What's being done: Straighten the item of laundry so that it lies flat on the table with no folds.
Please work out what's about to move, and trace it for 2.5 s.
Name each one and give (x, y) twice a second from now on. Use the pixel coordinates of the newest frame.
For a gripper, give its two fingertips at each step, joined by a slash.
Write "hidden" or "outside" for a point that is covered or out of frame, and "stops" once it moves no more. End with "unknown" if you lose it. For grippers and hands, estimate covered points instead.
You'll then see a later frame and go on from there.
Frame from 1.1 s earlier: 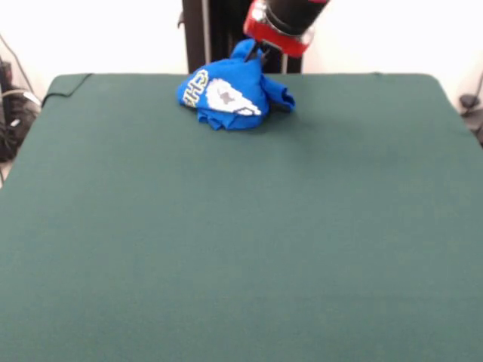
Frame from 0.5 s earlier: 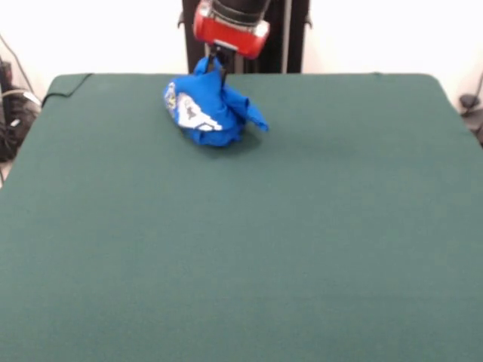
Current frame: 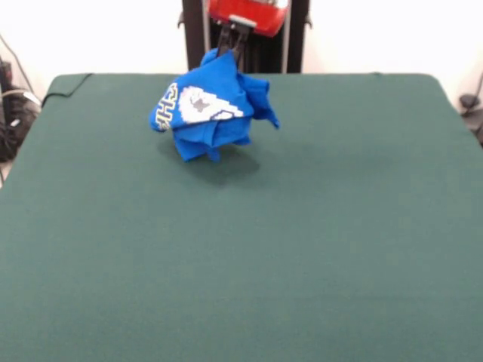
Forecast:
blue printed T-shirt: (214, 106) (215, 86) (207, 57) (230, 47) (198, 57) (187, 39)
gripper: (227, 70)/(226, 70) (234, 46)/(234, 46) (236, 6)/(235, 5) outside (225, 3)/(224, 2) outside

